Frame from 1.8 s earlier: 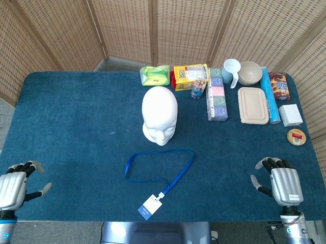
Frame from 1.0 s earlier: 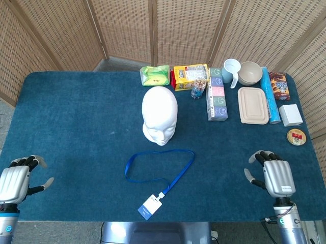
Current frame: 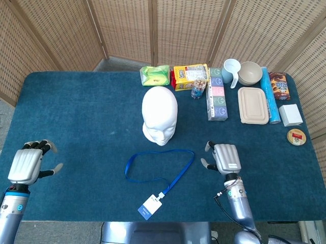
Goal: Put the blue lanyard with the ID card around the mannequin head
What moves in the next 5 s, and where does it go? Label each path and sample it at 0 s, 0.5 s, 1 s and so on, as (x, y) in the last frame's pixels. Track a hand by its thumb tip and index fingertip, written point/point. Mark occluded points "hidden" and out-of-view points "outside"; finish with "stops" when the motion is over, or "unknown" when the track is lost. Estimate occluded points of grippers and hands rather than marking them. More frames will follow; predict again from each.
left hand: (62, 164)/(57, 152) (64, 162)/(59, 150) (63, 162)/(58, 151) (62, 163)/(56, 151) (60, 163)/(55, 151) (61, 163)/(55, 151) (61, 164)/(56, 152) (62, 164)/(57, 152) (63, 163)/(57, 151) (65, 161)/(60, 149) (82, 157)/(78, 145)
right hand: (202, 159)/(206, 150) (193, 159)/(197, 152) (189, 158)/(193, 151) (186, 157)/(191, 150) (186, 156)/(190, 150) (187, 154)/(191, 150) (189, 153)/(193, 150) (191, 152)/(194, 151) (191, 153)/(194, 151) (190, 154)/(193, 152) (188, 155)/(190, 153)

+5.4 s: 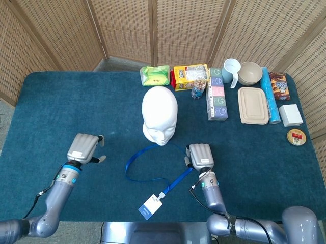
left hand: (105, 156)/(102, 146) (119, 159)/(116, 151) (127, 161)/(124, 154) (129, 161)/(126, 155) (132, 161)/(128, 155) (133, 161)/(130, 155) stops

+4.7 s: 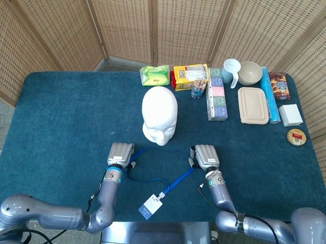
blue lanyard with ID card: (158, 184) (158, 184) (158, 184) (157, 184) (157, 185) (156, 185) (154, 181) (152, 177) (151, 159) (151, 142) (151, 126)
left hand: (134, 162)/(132, 155) (134, 162)/(132, 156) (133, 161)/(131, 157) (132, 161)/(130, 157) (131, 162)/(129, 158) (129, 161)/(127, 157) (126, 154)/(123, 151) (123, 146)/(118, 145) (116, 132)/(112, 132) (116, 119)/(111, 119) (121, 106)/(116, 106)
right hand: (190, 158)/(192, 157) (190, 158)/(192, 157) (189, 159)/(192, 157) (188, 158)/(191, 157) (188, 158)/(191, 156) (186, 158)/(188, 156) (181, 159)/(183, 156) (180, 159)/(182, 156) (184, 151)/(186, 147) (186, 138)/(188, 134) (181, 121)/(183, 118)

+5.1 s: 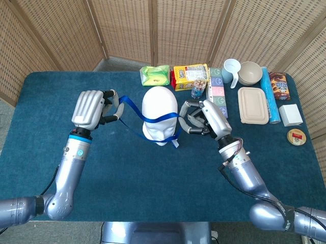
blue lanyard with ID card: (151, 123) (150, 117) (152, 112) (153, 110) (158, 110) (159, 109) (163, 111) (163, 120) stops
left hand: (123, 104)/(118, 103) (116, 94)/(112, 94) (115, 88)/(111, 88) (117, 87)/(113, 87) (122, 88)/(118, 89) (123, 91)/(119, 91) (125, 99)/(121, 89) (126, 105)/(119, 81) (113, 114)/(106, 86) (77, 140)/(69, 113) (40, 168)/(29, 145)
right hand: (179, 118)/(182, 115) (178, 107)/(180, 104) (182, 95)/(184, 93) (188, 88)/(192, 85) (192, 83)/(195, 80) (193, 81)/(195, 78) (191, 83)/(189, 77) (182, 85)/(182, 71) (191, 87)/(193, 70) (213, 115)/(214, 98) (239, 145)/(241, 130)

